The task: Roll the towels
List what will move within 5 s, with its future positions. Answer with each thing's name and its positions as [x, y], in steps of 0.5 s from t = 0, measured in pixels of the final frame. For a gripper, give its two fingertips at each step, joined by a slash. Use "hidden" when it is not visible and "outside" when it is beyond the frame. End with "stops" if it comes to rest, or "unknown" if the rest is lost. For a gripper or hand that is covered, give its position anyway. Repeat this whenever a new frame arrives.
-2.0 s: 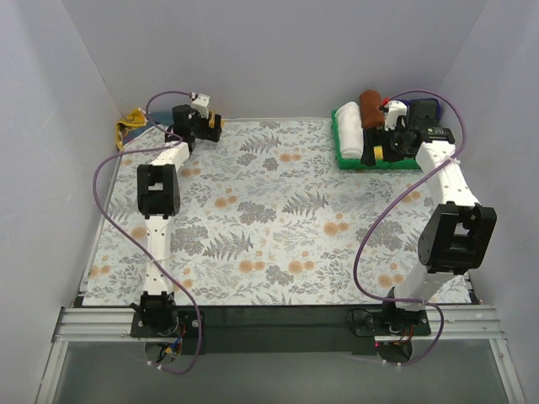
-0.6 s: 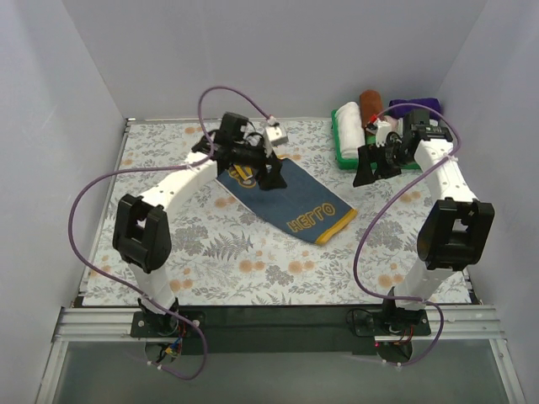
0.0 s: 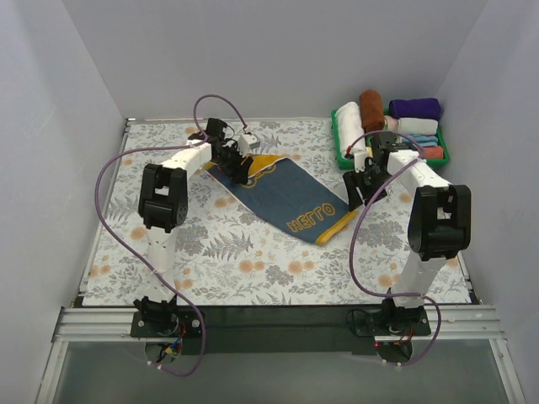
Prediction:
blue and yellow HELLO towel: [285, 197] [286, 197] [286, 197] [287, 197] [287, 196] [287, 196] [287, 196] [285, 194] [283, 189] [282, 186] [279, 210]
robot's left gripper: [242, 174]/[248, 182] [248, 174]/[250, 177] [249, 172]/[252, 176] [258, 171]/[262, 180] [249, 169]/[252, 175] [249, 166]/[251, 168] [251, 166]/[252, 168] [250, 164]/[251, 166] [218, 131]/[219, 133] [190, 127]/[192, 130] [180, 178]/[182, 181]
robot's right gripper: [351, 210]/[365, 205] [348, 213]/[359, 211] [356, 216]/[357, 215] [356, 215]/[357, 215] [357, 215]/[358, 214] [354, 216]/[362, 214] [352, 214]/[363, 211] [355, 213]/[357, 213] [364, 168]/[365, 167] [380, 152]/[382, 151] [378, 180]/[379, 178]

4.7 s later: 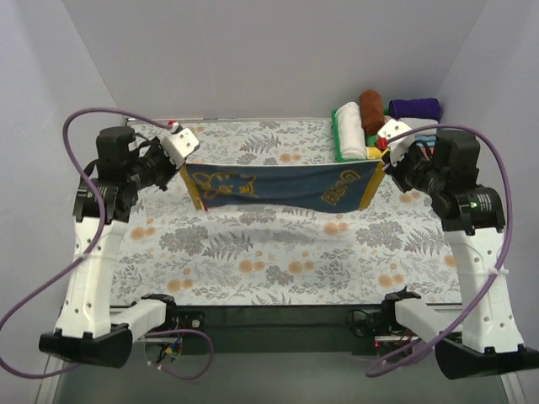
blue and yellow HELLO towel: [282, 185] [276, 227] [274, 221] [274, 225] [273, 231] stops
robot's left gripper: [181, 159]/[183, 162] [192, 192]/[194, 194] [202, 185]/[204, 186] [199, 201]/[200, 203] [197, 243]/[198, 245] [197, 243]/[198, 245] [194, 226]/[195, 228] [195, 247]/[196, 250] [195, 231]/[196, 233] [192, 233]/[193, 235] [194, 245]/[197, 253]
robot's right gripper: [386, 165]/[388, 163] [358, 190]/[359, 189] [349, 182]/[350, 181] [356, 196]/[357, 195] [350, 235]/[351, 233] [351, 235]/[352, 233] [354, 231]/[355, 229] [351, 249]/[351, 247] [352, 241]/[352, 239] [353, 238]/[353, 237] [351, 248]/[355, 235]

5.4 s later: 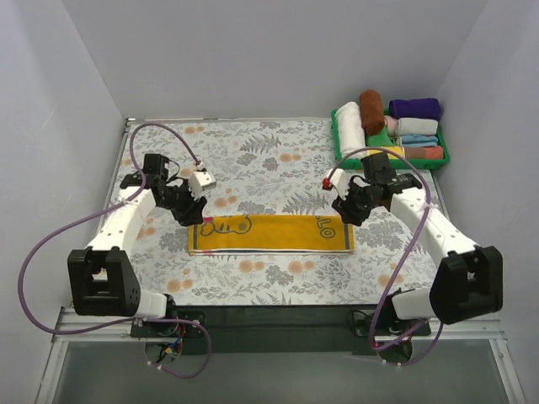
blue and yellow HELLO towel: [271, 234] [271, 234] [259, 226] [254, 223] [257, 220] [258, 213] [257, 208] [258, 207] stops
robot's left gripper: [198, 212]/[203, 221] [204, 223]/[205, 225] [203, 200]/[206, 202] [207, 170]/[213, 174] [212, 196]/[215, 198] [235, 169]/[239, 172] [220, 147]/[228, 156] [242, 227]/[242, 241] [261, 272]/[259, 282] [268, 271]/[267, 277] [269, 266]/[267, 277]
robot's right gripper: [343, 221]/[348, 210] [337, 229]/[340, 225] [332, 236]/[335, 232] [294, 257]/[295, 250] [302, 260]/[303, 256] [276, 267]/[277, 262] [282, 270]/[283, 267] [282, 274]/[284, 268] [311, 224]/[316, 219] [315, 226]/[321, 221] [315, 221]/[320, 215]

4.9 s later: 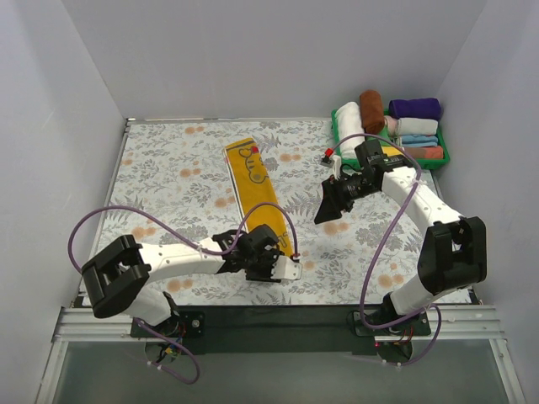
blue and yellow HELLO towel: [259, 204] [259, 203] [261, 212] [261, 205] [258, 198] [257, 195] [255, 192] stops
robot's left gripper: [269, 267]/[267, 277] [274, 269]/[273, 274] [270, 283]/[270, 285] [264, 226]/[264, 229] [257, 206]/[257, 208] [252, 203]/[252, 205] [250, 197]/[250, 199] [248, 191]/[249, 194] [246, 189]/[248, 196] [244, 190]/[246, 203] [251, 222]/[251, 234]
robot's right gripper: [314, 221]/[320, 215] [316, 222]/[321, 216] [317, 222]/[323, 217] [317, 222]/[323, 217] [317, 225]/[323, 219] [317, 228]/[323, 223] [317, 229]/[322, 224] [317, 230]/[322, 225] [317, 231]/[322, 227] [308, 215]/[312, 212] [265, 203]/[268, 200]

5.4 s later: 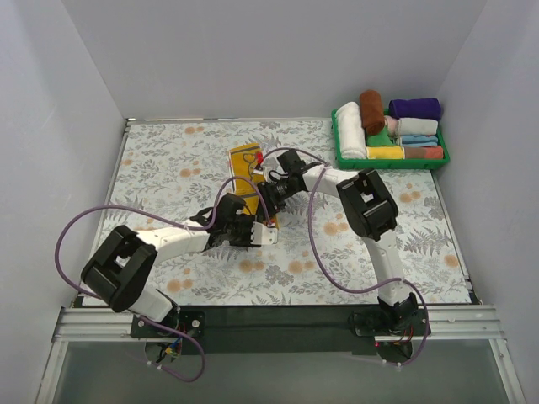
blue and yellow HELLO towel: [253, 188] [254, 195] [257, 208] [259, 221] stops
robot's left gripper: [252, 226]/[251, 238] [251, 241]/[251, 244] [255, 263]/[255, 265] [255, 243]/[255, 246] [254, 244]/[254, 247] [254, 236]/[254, 239] [253, 227]/[253, 230] [252, 229]/[253, 231] [253, 229]/[253, 231] [249, 220]/[250, 230] [254, 237]/[250, 263]
robot's right gripper: [254, 220]/[257, 219] [257, 231]/[260, 230] [261, 229]/[265, 226] [264, 245]/[267, 242] [256, 220]/[259, 216] [260, 230]/[263, 227] [260, 230]/[263, 228] [273, 211]/[279, 208] [266, 227]/[271, 224] [270, 238]/[272, 237] [270, 239]/[272, 238]

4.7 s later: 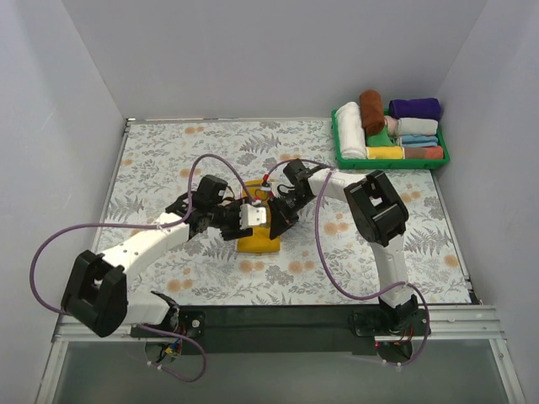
blue and yellow HELLO towel: [259, 216] [259, 216] [260, 219] [269, 238] [267, 242] [264, 242] [261, 242] [261, 244] [263, 245] [264, 246] [266, 250]
robot's left gripper: [249, 217]/[249, 234] [253, 237]/[250, 260] [260, 248]/[259, 252] [268, 268]/[267, 271] [267, 271]/[267, 272] [264, 272]/[264, 272] [258, 266]/[258, 267] [220, 211]/[222, 216] [248, 242]/[245, 264] [260, 260]/[256, 276] [264, 275]/[262, 279]
robot's right gripper: [270, 238]/[272, 238] [270, 239]/[272, 238] [271, 242]/[273, 242] [304, 220]/[316, 213] [301, 242]/[305, 226] [274, 275]/[273, 256] [267, 270]/[267, 267] [267, 271]/[267, 270] [265, 270]/[265, 270] [265, 270]/[265, 270] [273, 252]/[277, 251]

